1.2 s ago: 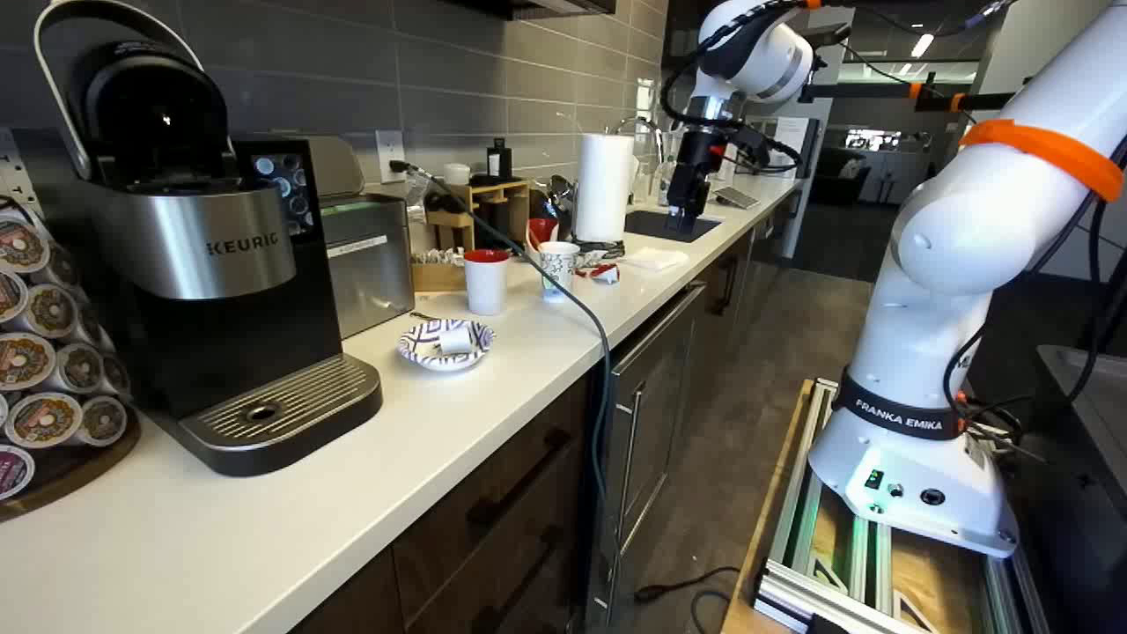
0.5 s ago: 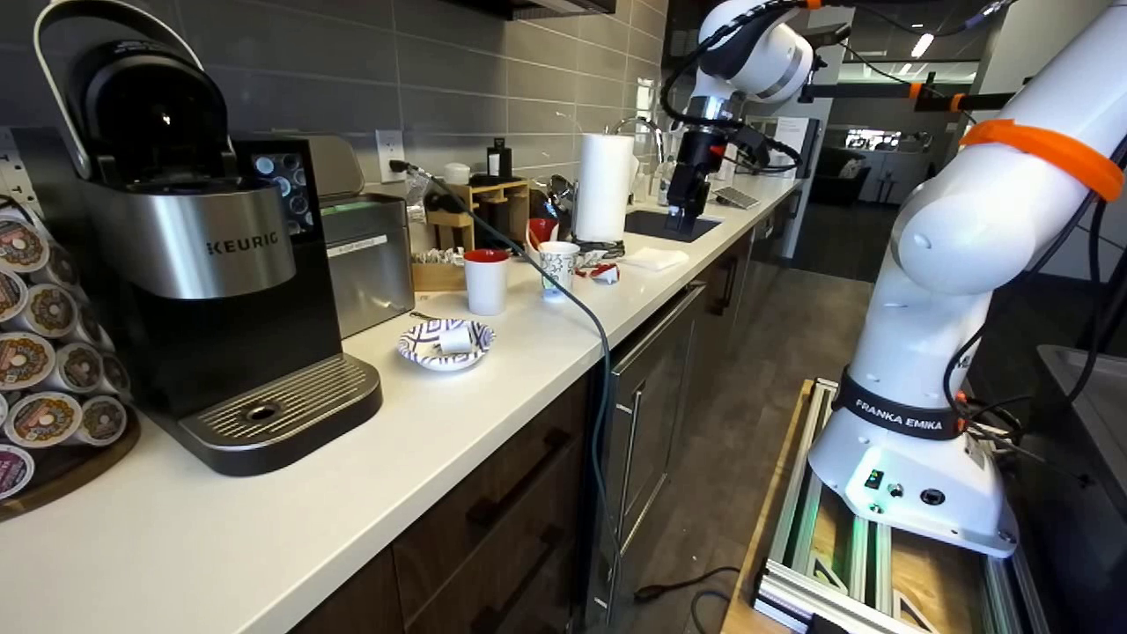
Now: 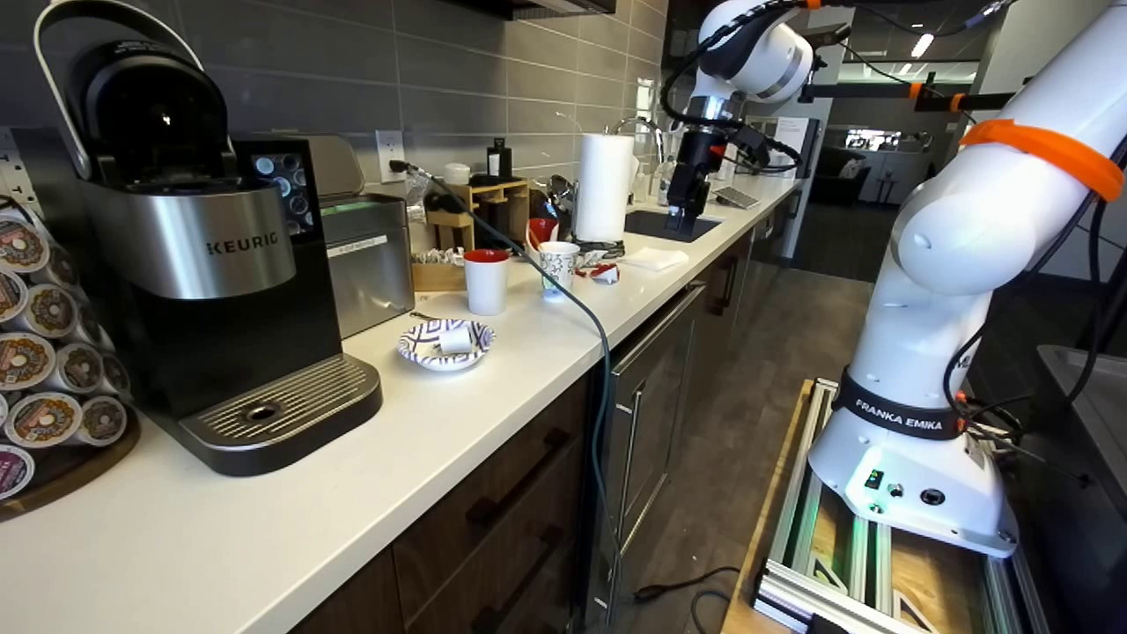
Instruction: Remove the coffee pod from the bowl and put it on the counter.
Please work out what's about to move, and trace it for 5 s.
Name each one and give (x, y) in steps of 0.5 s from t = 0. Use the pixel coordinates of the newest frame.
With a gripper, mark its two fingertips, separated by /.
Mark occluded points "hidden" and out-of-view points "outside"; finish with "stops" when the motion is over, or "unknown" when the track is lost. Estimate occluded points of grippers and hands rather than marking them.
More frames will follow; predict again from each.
gripper: (684, 237)/(671, 232) (684, 237)/(671, 232) (683, 236)/(671, 232) (601, 222)/(588, 228) (532, 221)/(531, 238) (517, 223)/(520, 242) (497, 245)/(501, 266) (480, 294)/(486, 318) (471, 316)/(475, 341) stops

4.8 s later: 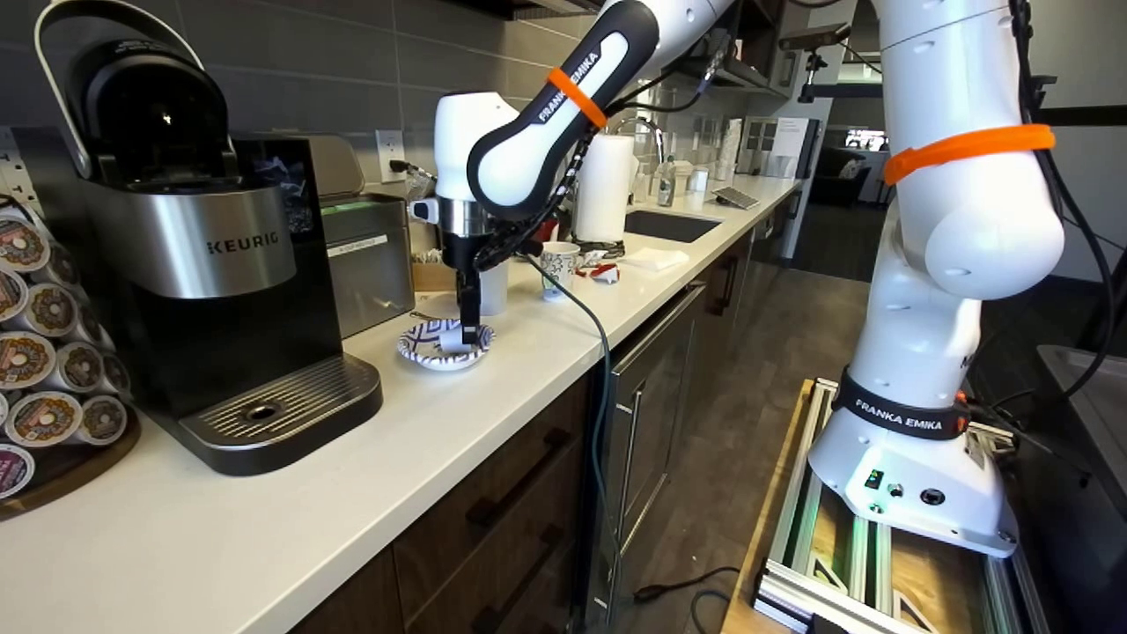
white coffee pod: (456, 340) (455, 340) (451, 340) (444, 321) (523, 296) (558, 311) (576, 320) (567, 318) (558, 320) (549, 326) (544, 329)
gripper: (465, 317)/(469, 342) (463, 325)/(465, 344) (458, 327)/(459, 340) (448, 303)/(450, 317) (524, 281)/(529, 294) (572, 306)/(578, 316) (577, 301)/(583, 311) (569, 294)/(575, 306) (559, 303)/(565, 316) (546, 299)/(554, 320) (531, 286)/(537, 311)

